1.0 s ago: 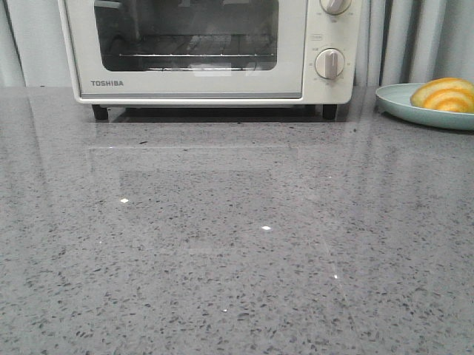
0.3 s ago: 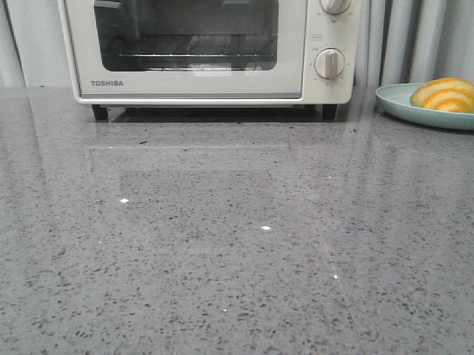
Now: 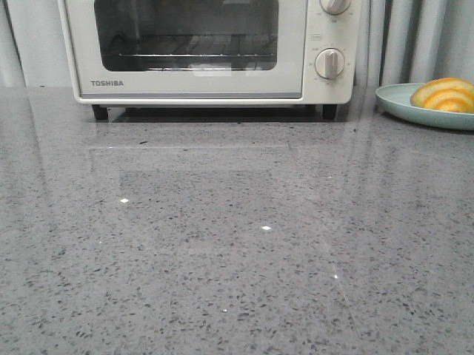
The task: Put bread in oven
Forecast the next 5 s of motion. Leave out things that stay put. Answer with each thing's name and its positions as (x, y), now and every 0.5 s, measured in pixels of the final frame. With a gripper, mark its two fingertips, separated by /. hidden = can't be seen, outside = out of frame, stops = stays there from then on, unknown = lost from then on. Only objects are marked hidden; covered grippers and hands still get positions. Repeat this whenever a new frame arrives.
glass toaster oven door: (187, 38) (187, 38) (187, 38) (187, 38) (187, 38) (186, 40) (178, 109) (178, 117) stops
golden croissant bread: (447, 96) (447, 96) (447, 96) (447, 96) (447, 96) (447, 96) (447, 96) (447, 96) (448, 96) (442, 67) (387, 46)
left gripper: outside outside outside outside outside outside (166, 142)/(167, 84) (141, 37)/(144, 14) outside outside outside
right gripper: outside outside outside outside outside outside outside outside (418, 105)/(456, 106) (432, 70)/(457, 69) (391, 49)/(409, 45)

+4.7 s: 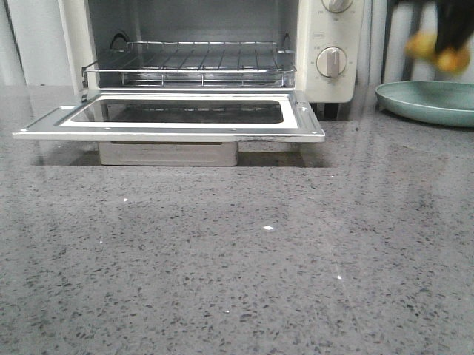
golden croissant bread: (438, 53) (353, 42) (267, 32) (201, 28) (210, 46) stops
right gripper: (438, 53)/(457, 50) (359, 47)/(376, 42) (280, 41)/(296, 33) (216, 41)/(236, 29) (213, 56)/(256, 41) outside outside outside outside outside outside

